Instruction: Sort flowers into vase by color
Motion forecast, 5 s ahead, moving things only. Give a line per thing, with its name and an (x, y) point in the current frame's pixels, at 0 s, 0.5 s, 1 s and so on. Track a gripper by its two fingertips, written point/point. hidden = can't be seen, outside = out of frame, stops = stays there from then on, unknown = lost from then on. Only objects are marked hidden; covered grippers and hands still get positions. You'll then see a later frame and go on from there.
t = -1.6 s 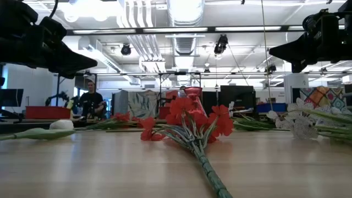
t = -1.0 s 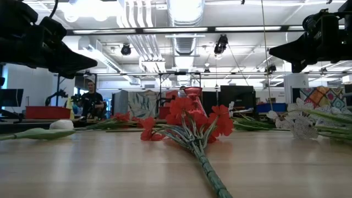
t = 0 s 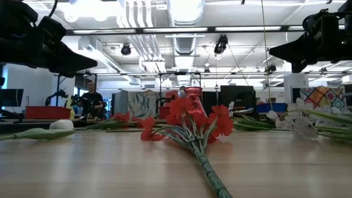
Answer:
sprig of small red flowers: (113, 122) (113, 122) (113, 122) (113, 122) (113, 122) (113, 122) (114, 121) (124, 89) (143, 67) (163, 50) (183, 33)
robot's left gripper: (96, 65)/(96, 65) (96, 26)/(96, 26) (104, 51)/(104, 51) (103, 82)/(103, 82) (98, 107)/(105, 105) (94, 125)/(102, 124) (93, 129)/(97, 129) (116, 97)/(116, 97) (142, 52)/(142, 52) (173, 34)/(173, 34) (184, 43)/(184, 43)

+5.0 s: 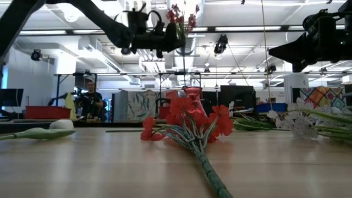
sprig of small red flowers: (183, 33) (182, 43) (182, 53) (183, 58) (180, 62) (178, 64) stops
robot's left gripper: (184, 43)/(184, 43) (185, 55)/(185, 55) (185, 69)/(185, 69) (184, 73)/(186, 72) (180, 78)/(182, 77) (163, 77)/(164, 75) (148, 73)/(149, 70) (135, 75)/(135, 74) (135, 75)/(135, 75) (135, 73)/(135, 73) (136, 72)/(136, 72)
robot's right gripper: (268, 56)/(268, 56) (268, 56)/(268, 56) (268, 56)/(268, 56) (268, 56)/(268, 56) (268, 56)/(268, 56) (268, 57)/(268, 57) (268, 43)/(268, 43) (282, 11)/(282, 11) (257, 45)/(257, 45) (269, 58)/(269, 58) (272, 87)/(272, 87)

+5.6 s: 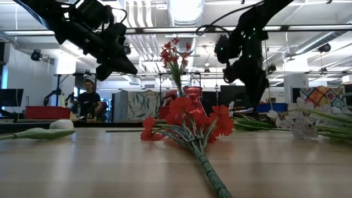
red tulip: (250, 125) (241, 112) (232, 100) (215, 69) (191, 21) (188, 42) (186, 52) (188, 60) (193, 67) (193, 71) (193, 71)
robot's right gripper: (251, 104)/(254, 106) (246, 124)/(248, 125) (243, 123)/(243, 123) (205, 50)/(205, 50) (192, 18)/(192, 18) (189, 34)/(189, 34) (188, 44)/(188, 45) (189, 53)/(189, 54) (192, 52)/(196, 55) (204, 44)/(207, 47) (213, 36)/(213, 36)

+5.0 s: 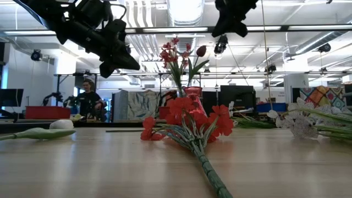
red flower bunch with thick stem: (190, 133) (190, 133) (190, 133) (190, 133) (193, 134) (199, 138) (186, 136) stops
robot's left gripper: (139, 67)/(139, 67) (139, 66)/(139, 66) (139, 66)/(139, 66) (138, 66)/(138, 66) (137, 67)/(137, 67) (136, 68)/(136, 68) (136, 68)/(136, 68) (133, 58)/(133, 58) (132, 62)/(132, 62) (131, 60)/(131, 60) (129, 63)/(129, 63)
robot's right gripper: (213, 36)/(213, 36) (220, 35)/(220, 35) (229, 23)/(229, 23) (178, 46)/(195, 58) (153, 112)/(193, 123) (170, 145)/(202, 147) (172, 68)/(172, 68) (189, 8)/(189, 8) (187, 17)/(200, 25) (167, 109)/(204, 118) (171, 143)/(204, 147)

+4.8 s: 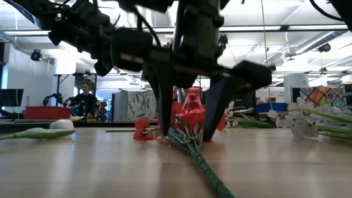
red flower bunch with thick stem: (186, 136) (184, 136) (164, 66) (171, 10) (175, 25) (177, 43) (175, 41) (172, 36) (179, 20) (189, 15) (187, 32)
robot's right gripper: (168, 133)/(204, 139) (181, 143)/(192, 145) (164, 72)/(166, 73) (174, 21)/(174, 22) (176, 30)/(176, 30) (178, 48)/(178, 49) (178, 49)/(178, 49) (174, 46)/(174, 46) (179, 27)/(179, 27) (188, 28)/(188, 28) (189, 44)/(189, 44)

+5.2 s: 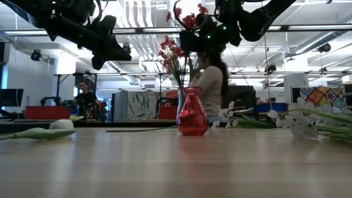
red flower bunch with thick stem: (187, 38) (185, 51) (184, 59) (183, 65) stops
robot's right gripper: (187, 48)/(187, 48) (186, 59)/(188, 59) (187, 60)/(194, 62) (186, 46)/(195, 49) (190, 25)/(198, 30) (213, 15)/(215, 17) outside outside outside outside outside

